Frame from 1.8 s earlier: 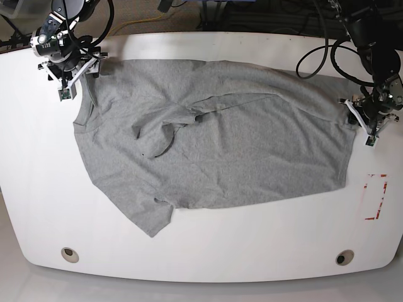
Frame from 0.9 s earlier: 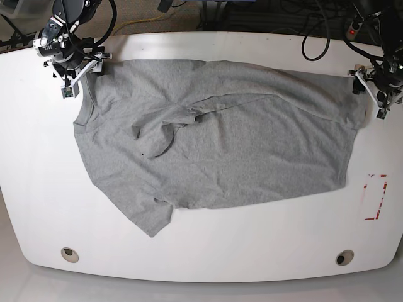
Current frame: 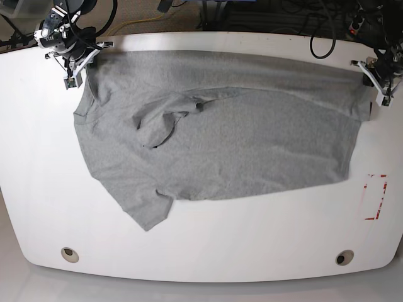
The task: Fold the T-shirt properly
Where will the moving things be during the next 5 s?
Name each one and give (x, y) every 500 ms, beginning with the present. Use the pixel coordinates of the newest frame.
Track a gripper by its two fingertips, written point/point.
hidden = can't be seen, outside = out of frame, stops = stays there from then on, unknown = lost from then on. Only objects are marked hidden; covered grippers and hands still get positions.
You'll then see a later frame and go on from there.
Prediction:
grey T-shirt: (213, 128) (221, 115) stops
robot's left gripper: (369, 82)/(368, 82) (376, 65)/(375, 65) (396, 82)/(378, 77) (394, 117)/(375, 113) (376, 148)/(357, 145) (369, 160)/(351, 161) (370, 158)/(352, 159) (383, 160)/(357, 167) (368, 161)/(342, 167) (357, 164)/(340, 167) (348, 161)/(346, 162)
robot's right gripper: (91, 62)/(88, 62) (99, 55)/(90, 55) (105, 60)/(83, 62) (100, 107)/(78, 107) (93, 148)/(73, 148) (108, 163)/(91, 162) (123, 166)/(107, 165) (125, 164)/(124, 164) stops

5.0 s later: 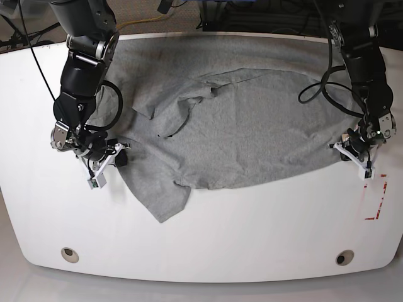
grey T-shirt: (224, 114) (224, 117) (227, 189) (241, 229) (249, 250) (235, 195) (230, 168) (231, 158) (232, 153) stops
robot's left gripper: (348, 161)/(346, 162) (352, 180)/(351, 180) (381, 234)/(379, 234) outside outside (391, 190)/(389, 189) (379, 130)/(378, 130) (376, 119)/(375, 119) (370, 132)/(368, 132) (377, 140)/(357, 135) (383, 116)/(364, 111)
robot's right gripper: (123, 162)/(122, 162) (117, 178)/(116, 179) (85, 244)/(84, 244) outside (56, 276)/(55, 276) (69, 194)/(68, 195) (84, 124)/(83, 125) (91, 127)/(90, 127) (101, 132)/(97, 133) (96, 122)/(67, 130) (93, 105)/(68, 107)

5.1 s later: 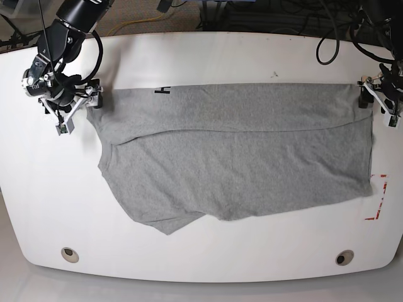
grey T-shirt: (231, 150) (232, 150) (230, 135) (224, 118) (222, 111) stops
robot's left gripper: (381, 116)/(363, 112) (372, 108)/(362, 106) (367, 94)/(366, 94) (366, 78)/(364, 78) (378, 103)/(359, 95) (374, 148)/(354, 139) (373, 174)/(353, 173) (370, 170)/(351, 169) (371, 173)/(352, 174) (366, 179)/(349, 181) (366, 175)/(343, 178)
robot's right gripper: (98, 106)/(73, 108) (101, 108)/(89, 108) (92, 86)/(90, 86) (78, 57)/(76, 58) (82, 79)/(55, 82) (92, 127)/(66, 132) (119, 164)/(96, 168) (123, 177)/(102, 177) (133, 176)/(127, 177) (131, 175)/(130, 175) (131, 175)/(131, 175)

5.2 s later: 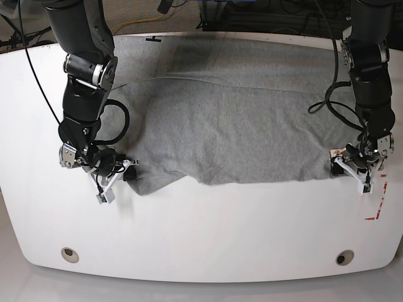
grey T-shirt: (222, 111) (223, 113) (217, 126) (215, 125) (208, 110) (205, 102) (207, 91) (200, 88) stops
robot's left gripper: (361, 175)/(337, 177) (350, 176)/(349, 176) (347, 192)/(346, 192) (356, 179)/(355, 179) (351, 142)/(350, 142) (353, 121)/(352, 121) (357, 107)/(347, 103) (370, 121)/(347, 115) (345, 115)/(322, 107) (345, 110)/(323, 103) (344, 106)/(322, 100)
robot's right gripper: (131, 175)/(131, 175) (127, 173)/(126, 174) (106, 192)/(105, 192) (80, 178)/(80, 179) (83, 130)/(82, 130) (86, 102)/(85, 102) (96, 80)/(81, 84) (97, 96)/(71, 100) (117, 122)/(91, 128) (130, 130)/(106, 134) (119, 129)/(118, 129)

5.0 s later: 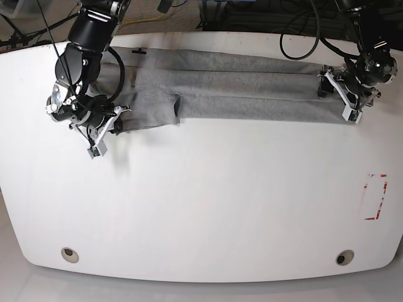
grey T-shirt: (200, 88) (203, 89) (206, 87) (206, 88) (212, 93) (216, 97) (216, 97) (216, 97) (215, 97) (204, 96) (192, 99)
robot's left gripper: (344, 106)/(322, 100) (344, 107)/(322, 101) (347, 110)/(325, 103) (348, 127)/(326, 121) (374, 123)/(348, 122) (371, 111)/(349, 115) (374, 95)/(351, 98) (368, 100)/(344, 102) (352, 106)/(349, 106) (329, 112)/(326, 110) (269, 123)/(267, 122)
robot's right gripper: (119, 129)/(118, 129) (102, 119)/(101, 120) (93, 89)/(85, 91) (106, 89)/(82, 93) (131, 81)/(112, 84) (134, 90)/(115, 94) (134, 91)/(115, 94) (134, 91)/(115, 94) (134, 90)/(115, 94) (134, 91)/(115, 94) (138, 92)/(119, 95)

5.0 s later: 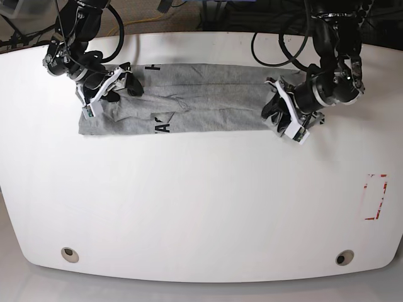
grey T-shirt: (192, 99) (190, 99) (188, 100) (186, 101) (186, 101) (186, 101) (186, 101) (185, 102) (184, 103) (192, 114) (201, 125)
robot's left gripper: (269, 123)/(267, 122) (238, 120)/(236, 118) (224, 124)/(212, 113) (213, 136)/(195, 121) (244, 141)/(225, 127) (267, 114)/(265, 113) (279, 107)/(277, 106) (279, 103)/(277, 102) (278, 103)/(276, 102) (247, 109)/(246, 107) (241, 106)/(239, 104)
robot's right gripper: (138, 92)/(119, 95) (141, 92)/(122, 95) (141, 92)/(123, 95) (142, 92)/(123, 95) (140, 93)/(120, 97) (98, 114)/(68, 113) (99, 104)/(75, 98) (132, 106)/(107, 103) (111, 107)/(108, 107) (125, 127)/(123, 128) (178, 139)/(176, 141)

